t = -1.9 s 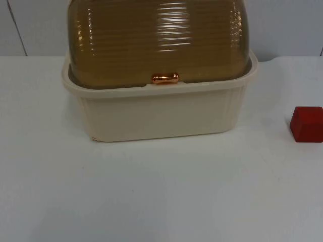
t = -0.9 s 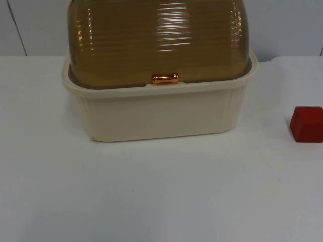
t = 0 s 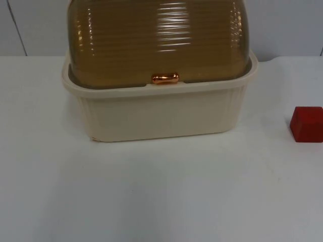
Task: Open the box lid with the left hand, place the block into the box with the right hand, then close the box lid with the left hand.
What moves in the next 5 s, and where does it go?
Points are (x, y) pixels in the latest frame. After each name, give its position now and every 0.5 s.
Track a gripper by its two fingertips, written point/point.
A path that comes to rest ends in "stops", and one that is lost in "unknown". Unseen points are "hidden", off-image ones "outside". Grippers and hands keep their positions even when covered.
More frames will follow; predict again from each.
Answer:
robot's left gripper: outside outside outside/(45, 34) (156, 48)/(150, 123) (149, 44)/(156, 105) (170, 54)/(175, 111) (180, 85)/(180, 86) (165, 89)/(165, 89) (168, 93)/(168, 93) (168, 92)/(169, 92) (166, 87)/(166, 87)

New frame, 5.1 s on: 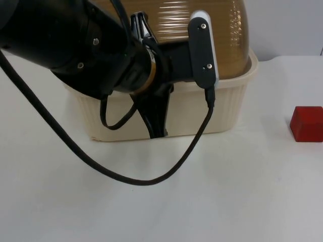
amber translucent box lid: (158, 40) (158, 39) (158, 39) (158, 39) (158, 39) (158, 39) (158, 38) (158, 36) (158, 33) (158, 14) (156, 10)
robot's left gripper: (166, 86)/(166, 86) (160, 81)/(160, 81) (159, 79)/(159, 79) (184, 90)/(184, 91) (185, 79)/(185, 79) (182, 80)/(182, 80) (183, 89)/(183, 89) (175, 82)/(175, 82) (168, 78)/(168, 78) (176, 26)/(176, 26) (158, 4)/(158, 4)

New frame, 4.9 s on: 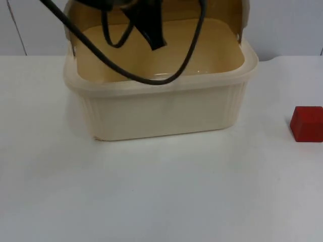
robot's left gripper: outside (178, 52)/(178, 52) outside outside outside outside outside outside outside outside outside
robot's right gripper: outside outside outside outside outside outside outside outside outside outside (296, 105)/outside

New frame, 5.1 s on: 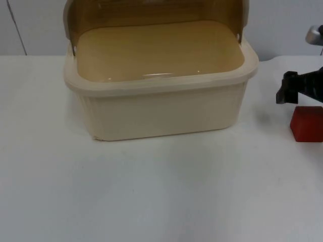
red block: (308, 124) (309, 124) (314, 107) (321, 81) hidden hidden (246, 0) (201, 2) hidden (210, 29) hidden
robot's right gripper: (295, 105)/outside (297, 128)/outside (311, 134)/outside outside outside outside outside (207, 9)/outside (206, 41)/(229, 31) (209, 40)/(233, 33) (198, 42)/(241, 31)

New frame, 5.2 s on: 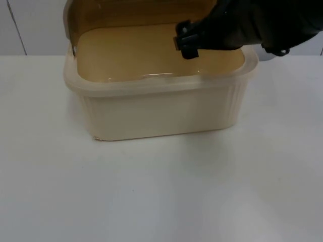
robot's right gripper: (199, 42)/(242, 29) (199, 14)/outside outside outside outside outside outside outside outside outside outside

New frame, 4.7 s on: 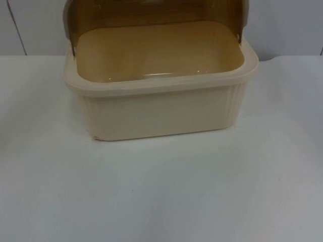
amber translucent box lid: (156, 11) (156, 11) (156, 11) (156, 9) (157, 5) (159, 38) stops
robot's left gripper: outside outside outside outside outside (171, 65)/(171, 65) outside outside outside outside outside

